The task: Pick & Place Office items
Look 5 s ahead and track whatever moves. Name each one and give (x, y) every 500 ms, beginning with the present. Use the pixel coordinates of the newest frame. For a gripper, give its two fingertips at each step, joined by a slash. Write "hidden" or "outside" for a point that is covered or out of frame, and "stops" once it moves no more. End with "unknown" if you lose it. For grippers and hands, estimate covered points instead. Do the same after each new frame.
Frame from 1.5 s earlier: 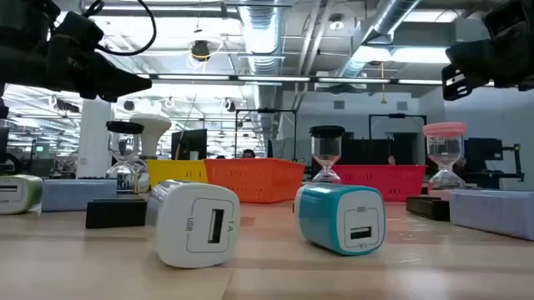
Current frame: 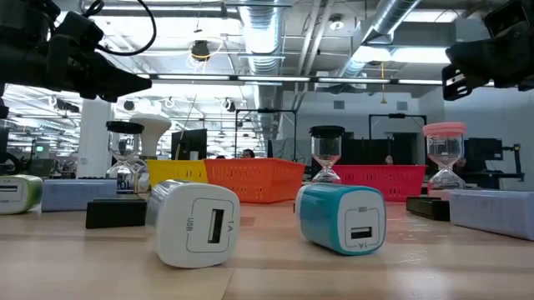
robot's left gripper: (152, 86)/(152, 86) (152, 84)/(152, 84) (153, 79)/(153, 79) (151, 41)/(149, 37) (174, 32)/(167, 21) (176, 82)/(162, 70) (158, 121)/(140, 111) (158, 127)/(139, 119) (158, 124)/(139, 116) (144, 148)/(126, 142) (146, 144)/(130, 136)
robot's right gripper: (451, 52)/(448, 54) (451, 48)/(448, 50) (431, 46)/(429, 47) (418, 36)/(418, 38) (403, 57)/(403, 58) (400, 65)/(400, 65) stops

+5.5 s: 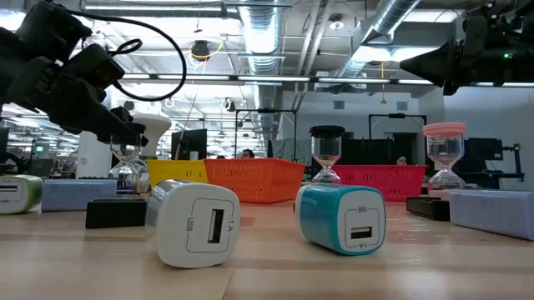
black-capped hourglass with blue sand: (128, 161) (149, 133) (172, 118) (186, 138) (190, 165) stops
robot's left gripper: (146, 143)/(131, 135) (168, 111)/(162, 101) (186, 87)/(191, 79) (196, 126)/(205, 122) (192, 141)/(204, 139) (192, 141)/(203, 139) (199, 108)/(207, 103) (203, 49)/(197, 34) (197, 38)/(187, 16) (201, 70)/(196, 52) (137, 127)/(129, 110)
robot's right gripper: (400, 64)/(400, 65) (400, 64)/(400, 65) (400, 64)/(400, 65) (400, 65)/(400, 65) (400, 69)/(400, 69) (400, 69)/(400, 70) (400, 67)/(400, 72) (403, 58)/(400, 66) (401, 57)/(396, 66) (359, 47)/(356, 57) (308, 71)/(307, 78)

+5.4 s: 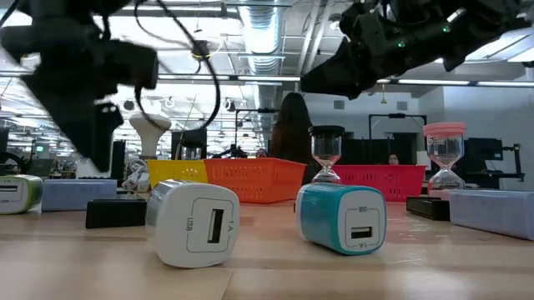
pale blue plastic box: (79, 195) (79, 195) (82, 193) (144, 180) (207, 166) (257, 155) hidden hidden hidden hidden hidden
robot's left gripper: (103, 176)/(87, 164) (92, 206)/(70, 205) (95, 200)/(82, 197) (187, 129)/(188, 121) (249, 131)/(253, 127) (254, 167)/(259, 167) (258, 125)/(262, 120) (216, 45)/(205, 18) (155, 38)/outside (63, 63)/outside (29, 81)/outside
robot's right gripper: (299, 81)/(300, 86) (299, 84)/(299, 89) (299, 84)/(299, 89) (303, 70)/(303, 76) (328, 59)/(327, 66) (330, 66)/(329, 72) (331, 67)/(330, 73) (332, 69)/(331, 75) stops

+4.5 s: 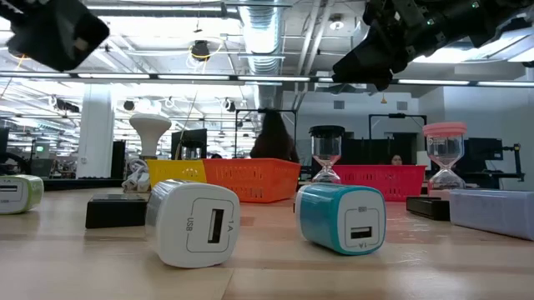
black-capped hourglass with green sand: hidden hidden hidden hidden hidden (112, 143) (190, 101) (210, 124) (211, 161) (211, 165) (214, 166)
small black box: (117, 212) (117, 212) (117, 212) (117, 212) (127, 211) (139, 210) (144, 209) stops
robot's left gripper: (63, 63)/outside (29, 81)/outside (3, 103)/outside outside (3, 111)/outside (149, 116)/(123, 105) (212, 70)/(212, 64) (221, 110)/(226, 110) (219, 141)/(224, 142) stops

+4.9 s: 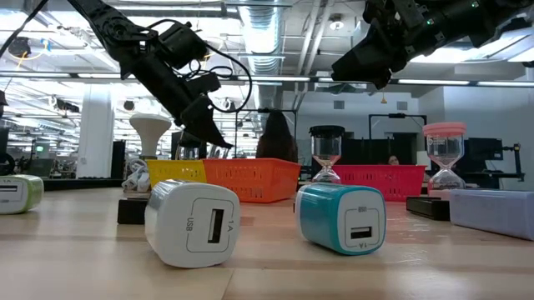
robot's left gripper: (219, 144)/(224, 146) (221, 123)/(226, 122) (216, 134)/(221, 135) (212, 135)/(217, 137) (208, 137)/(212, 139) (207, 121)/(211, 122) (212, 122)/(215, 121) (218, 109)/(220, 107) (216, 73)/(213, 63) (211, 63)/(204, 50) (212, 63)/(204, 50)
robot's right gripper: (331, 68)/(331, 76) (332, 69)/(331, 77) (332, 69)/(331, 77) (332, 69)/(331, 77) (332, 69)/(331, 77) (332, 69)/(331, 77) (332, 69)/(331, 77) (332, 69)/(331, 77) (327, 89)/(326, 95) (321, 83)/(320, 90) (353, 13)/(339, 29)

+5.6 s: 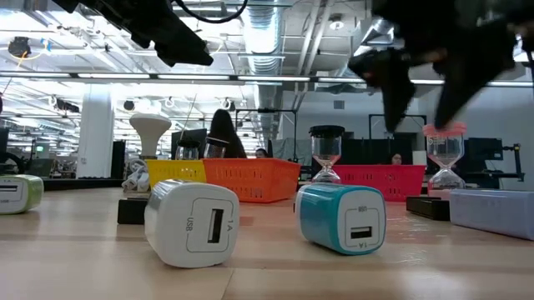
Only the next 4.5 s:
small black box: (431, 208) (431, 208) (431, 208) (415, 200) (411, 198) (403, 197) (419, 191) (389, 110) (376, 96) (374, 135)
robot's right gripper: (439, 137)/(393, 138) (452, 195)/(403, 191) (453, 199)/(402, 194) (451, 211)/(399, 204) (430, 213)/(383, 203) (410, 210)/(400, 209) (425, 202)/(416, 201) (385, 106)/(378, 107) (371, 104)/(369, 104) (366, 145)/(365, 146)

